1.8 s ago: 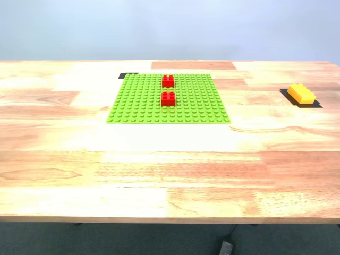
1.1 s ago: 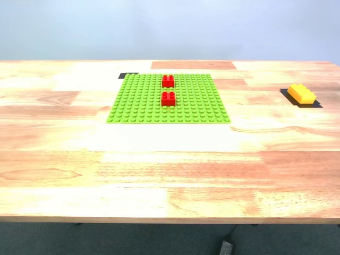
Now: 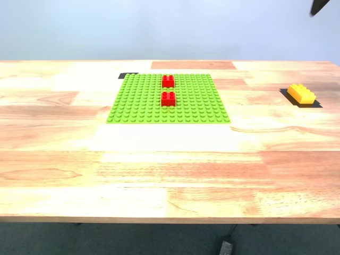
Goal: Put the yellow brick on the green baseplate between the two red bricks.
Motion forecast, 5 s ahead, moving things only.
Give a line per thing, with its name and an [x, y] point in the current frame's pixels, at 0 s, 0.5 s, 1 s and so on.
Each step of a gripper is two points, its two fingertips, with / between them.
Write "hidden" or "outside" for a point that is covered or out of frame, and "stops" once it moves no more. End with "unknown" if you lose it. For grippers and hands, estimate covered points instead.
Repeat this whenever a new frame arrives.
yellow brick: [302, 94] [302, 94] [301, 94] [300, 94] [295, 78] [284, 39] [205, 4] [177, 48] [171, 79] [170, 87] [170, 88]
right gripper: [312, 15]/[334, 2] [305, 51]/[326, 46] [296, 80]/[316, 80] [289, 95]/[308, 92] [286, 82]/[302, 78] [276, 44]/[291, 39] [200, 12]/[208, 5] [176, 56]/[178, 48] [171, 86]/[173, 77] [169, 93]/[171, 84] [169, 94]/[171, 85]

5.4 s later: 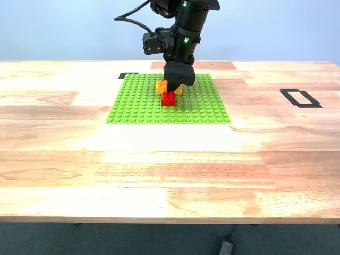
right gripper: [168, 93]/[170, 84] [167, 93]/[169, 84] [165, 89]/[168, 81] [165, 78]/[168, 70] [167, 76]/[170, 70] [167, 80]/[169, 76] [165, 84]/[167, 81] [163, 87]/[167, 83] [171, 42]/[187, 39] outside outside

